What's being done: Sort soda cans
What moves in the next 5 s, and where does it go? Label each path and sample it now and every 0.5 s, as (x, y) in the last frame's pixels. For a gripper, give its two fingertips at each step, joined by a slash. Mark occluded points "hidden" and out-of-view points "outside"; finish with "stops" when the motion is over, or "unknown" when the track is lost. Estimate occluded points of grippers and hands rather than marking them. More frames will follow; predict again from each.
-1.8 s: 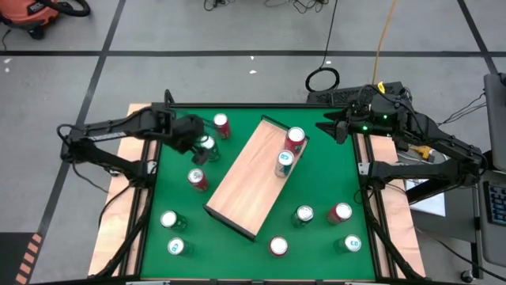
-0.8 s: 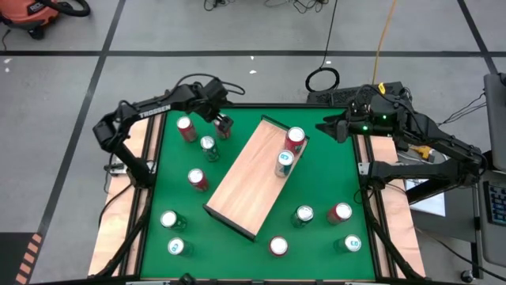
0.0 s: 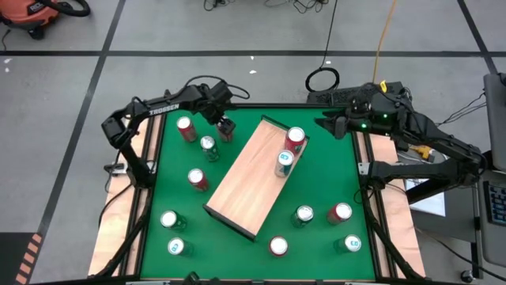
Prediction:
red soda can: (225, 129) (228, 112) (233, 110) (240, 123) (249, 125) (257, 127) (257, 127) (258, 126) (266, 117) (274, 104) (280, 92)
robot's left gripper: (219, 122)/(228, 129) (220, 100)/(226, 111) (224, 101)/(228, 113) (236, 113)/(238, 127) (245, 114)/(246, 128) (250, 116)/(250, 132) (252, 116)/(252, 132) (252, 113)/(253, 131) (256, 106)/(259, 124) (259, 90)/(264, 108) (259, 72)/(267, 91)
robot's right gripper: (314, 119)/(321, 113) (292, 112)/(297, 103) (268, 115)/(274, 96) (260, 121)/(265, 102) (264, 130)/(270, 111) (261, 138)/(266, 118) (257, 143)/(260, 123) (257, 141)/(260, 124) (263, 130)/(267, 114) (273, 114)/(280, 99) (272, 106)/(281, 93)

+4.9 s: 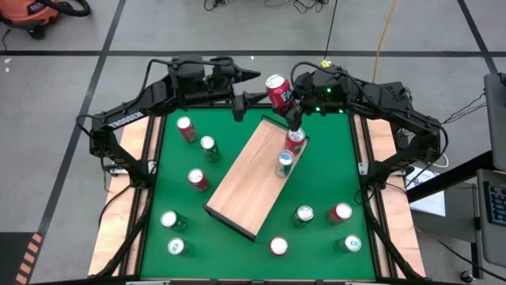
red soda can: (281, 94) (278, 85) (276, 82) (276, 83) (277, 84) (276, 85) (276, 86) (276, 87) (275, 93) (274, 113) (272, 118)
robot's left gripper: (259, 74)/(267, 93) (260, 70)/(267, 85) (262, 64)/(266, 80) (275, 67)/(275, 84) (275, 71)/(275, 85) (277, 75)/(275, 89) (277, 74)/(274, 88) (271, 63)/(266, 78) (274, 78)/(271, 91) (274, 102)/(272, 113) (275, 109)/(272, 123)
robot's right gripper: (273, 109)/(282, 96) (267, 98)/(276, 84) (264, 97)/(273, 83) (264, 96)/(273, 82) (265, 97)/(274, 83) (267, 103)/(278, 87) (272, 111)/(283, 95) (291, 119)/(302, 104) (306, 113)/(317, 98) stops

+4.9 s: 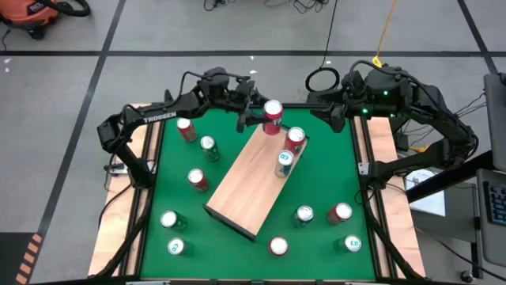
red soda can: (272, 117) (272, 123) (273, 126) (276, 127) (279, 130) (280, 132) (280, 134) stops
robot's left gripper: (274, 107)/(271, 120) (276, 118)/(272, 132) (274, 112)/(270, 127) (278, 118)/(274, 133) (282, 122)/(278, 136) (283, 124)/(280, 138) (283, 125)/(280, 140) (283, 124)/(280, 141) (283, 124)/(280, 141) (282, 121)/(279, 138) (278, 121)/(275, 137)
robot's right gripper: (310, 112)/(320, 98) (310, 112)/(320, 98) (310, 112)/(320, 98) (309, 112)/(320, 98) (310, 110)/(321, 96) (310, 110)/(321, 96) (310, 111)/(321, 97) (311, 117)/(322, 103) (322, 136)/(334, 122) (312, 158)/(321, 146) (308, 156)/(315, 148)

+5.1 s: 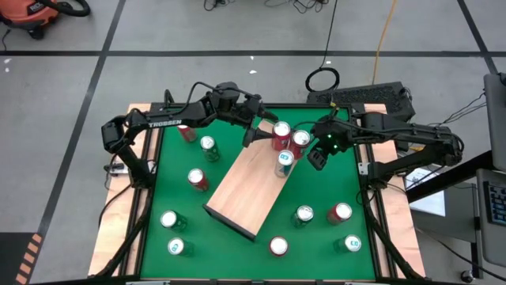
robot's left gripper: (278, 120)/(275, 137) (275, 111)/(274, 128) (275, 111)/(274, 128) (272, 109)/(272, 126) (251, 107)/(253, 123) (218, 127)/(227, 138) (198, 157)/(209, 169) (182, 163)/(196, 173) (183, 172)/(200, 182) (188, 169)/(204, 180) (191, 173)/(203, 183)
robot's right gripper: (307, 156)/(314, 147) (303, 151)/(310, 143) (300, 151)/(306, 143) (302, 152)/(309, 145) (308, 153)/(314, 146) (313, 152)/(319, 144) (319, 153)/(325, 145) stops

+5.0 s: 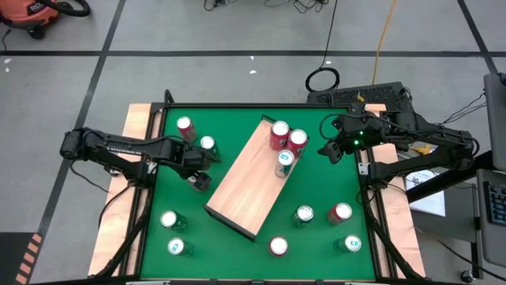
red soda can: (198, 180) (201, 177) (204, 153) (214, 132) (225, 131) (228, 137) (231, 141) (233, 136) (234, 131) (236, 125) (238, 110)
robot's left gripper: (191, 173)/(203, 183) (194, 171)/(204, 179) (195, 144)/(204, 155) (208, 122)/(212, 136) (218, 120)/(218, 138) (222, 128)/(219, 146) (225, 132)/(221, 150) (227, 129)/(224, 149) (226, 117)/(228, 138) (227, 110)/(230, 128) (228, 88)/(230, 107)
robot's right gripper: (317, 152)/(324, 147) (313, 148)/(318, 143) (314, 138)/(317, 132) (278, 139)/(280, 130) (257, 145)/(259, 131) (238, 152)/(241, 132) (235, 156)/(238, 137) (237, 158)/(238, 142) (237, 151)/(240, 136) (239, 140)/(241, 125) (239, 117)/(242, 101)

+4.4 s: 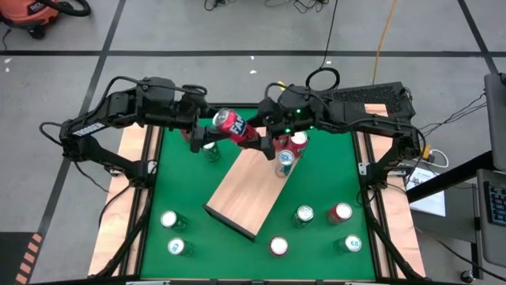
red soda can: (236, 127) (238, 113) (240, 99) (242, 88) (242, 88) (243, 87) (242, 88) (242, 88) (243, 89) (245, 97) (240, 100)
robot's left gripper: (226, 115)/(229, 133) (229, 92)/(230, 112) (228, 74)/(232, 92) (236, 70)/(239, 88) (240, 72)/(241, 88) (240, 70)/(239, 90) (238, 66)/(239, 83) (241, 72)/(240, 90) (242, 76)/(240, 92) (242, 83)/(238, 100) (239, 84)/(231, 101)
robot's right gripper: (238, 143)/(241, 128) (238, 122)/(241, 106) (239, 107)/(245, 91) (239, 106)/(245, 90) (239, 104)/(245, 89) (239, 105)/(245, 89) (239, 105)/(245, 89) (239, 105)/(245, 89) (238, 107)/(245, 89) (247, 115)/(255, 97) (263, 118)/(274, 100)

